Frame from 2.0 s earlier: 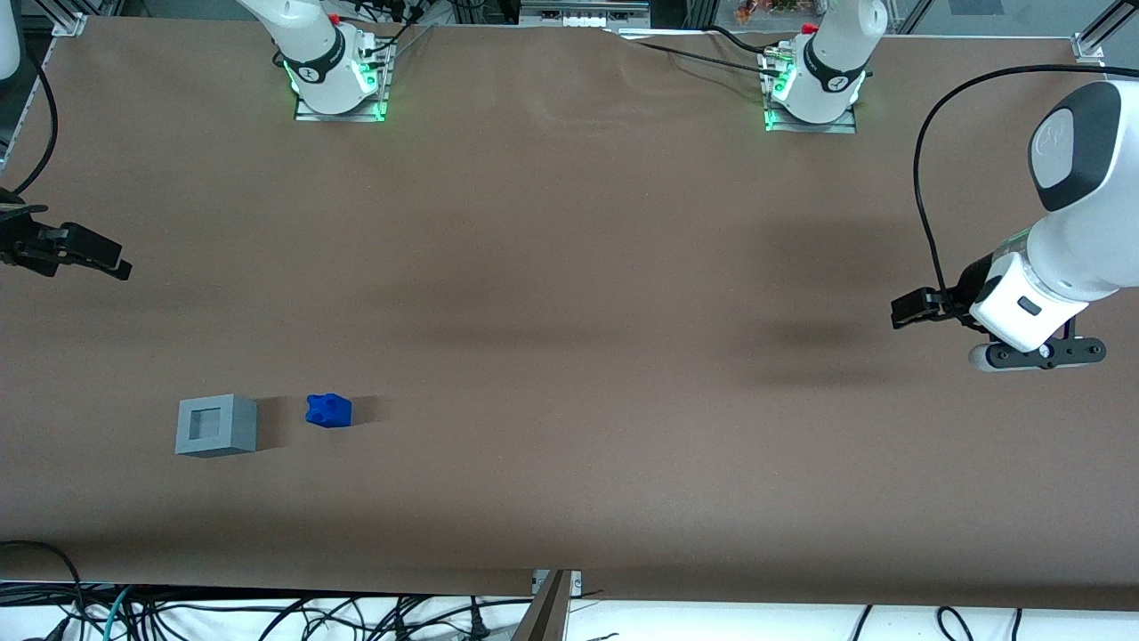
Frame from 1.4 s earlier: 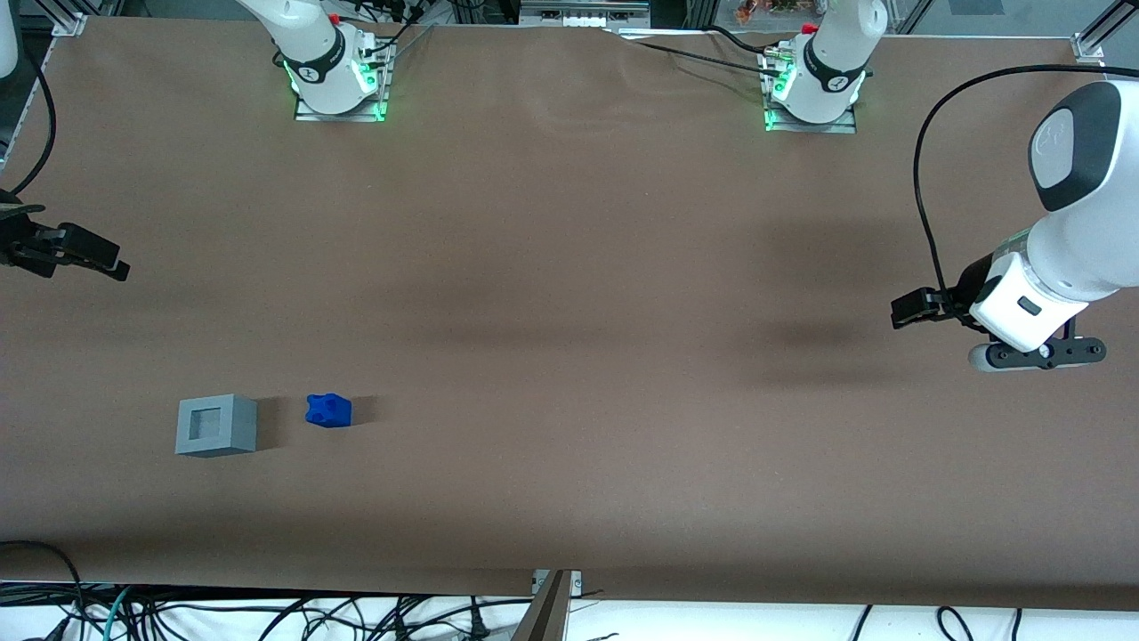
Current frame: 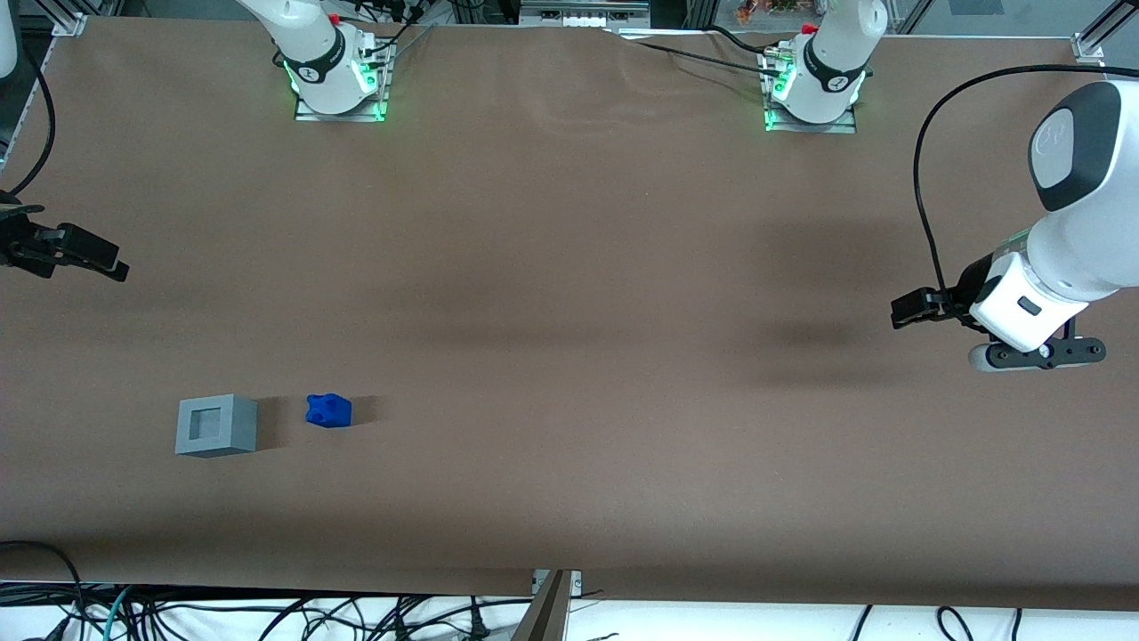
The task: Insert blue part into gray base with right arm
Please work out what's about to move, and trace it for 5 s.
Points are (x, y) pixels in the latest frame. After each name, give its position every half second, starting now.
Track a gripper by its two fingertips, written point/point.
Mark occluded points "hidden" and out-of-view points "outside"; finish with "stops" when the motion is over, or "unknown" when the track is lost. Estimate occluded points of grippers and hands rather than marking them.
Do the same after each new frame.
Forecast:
gripper: (56, 273)/(122, 275) (56, 273)/(123, 275) (57, 273)/(123, 276) (58, 276)/(124, 278) (54, 275)/(122, 278) (67, 292)/(135, 294) (203, 382)/(263, 383) (276, 415)/(328, 416) (288, 415)/(338, 415) (304, 412)/(352, 411) (316, 417)/(342, 415)

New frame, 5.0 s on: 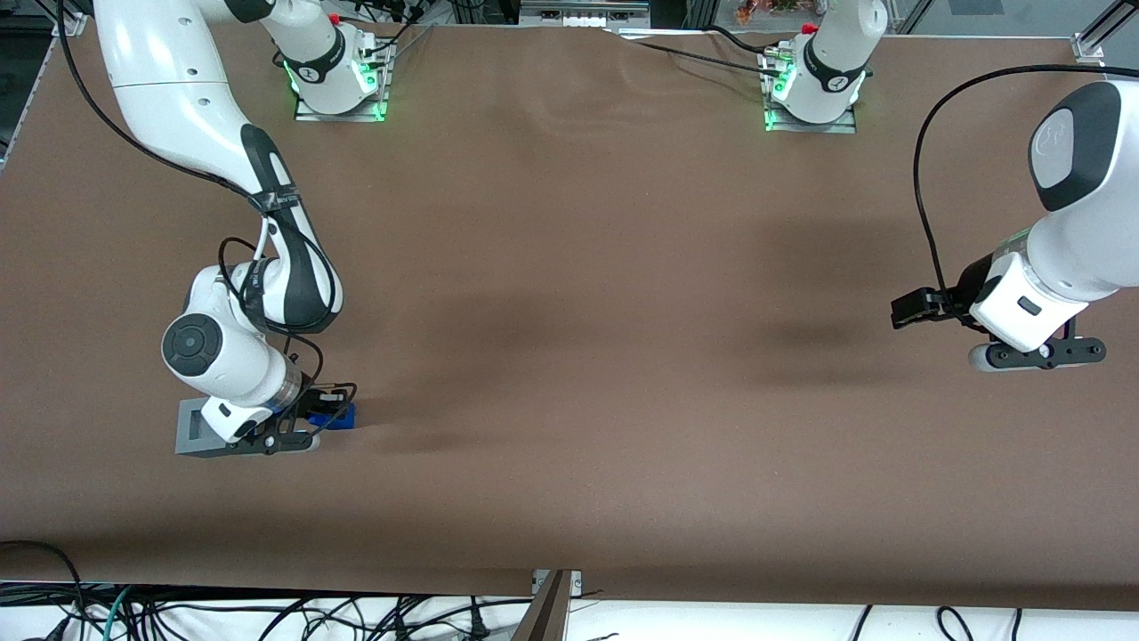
blue part: (331, 413) (286, 416) (211, 416) (186, 423) (181, 426) (180, 425) (187, 422) stops
gripper: (316, 417)/(342, 415) (266, 421)/(294, 417) (186, 419)/(216, 412) (167, 428)/(197, 422) (160, 430)/(190, 425) (161, 429)/(190, 425) (166, 425)/(196, 421) (168, 425)/(197, 421) (179, 423)/(208, 420) (155, 429)/(209, 423) (121, 394)/(179, 386)

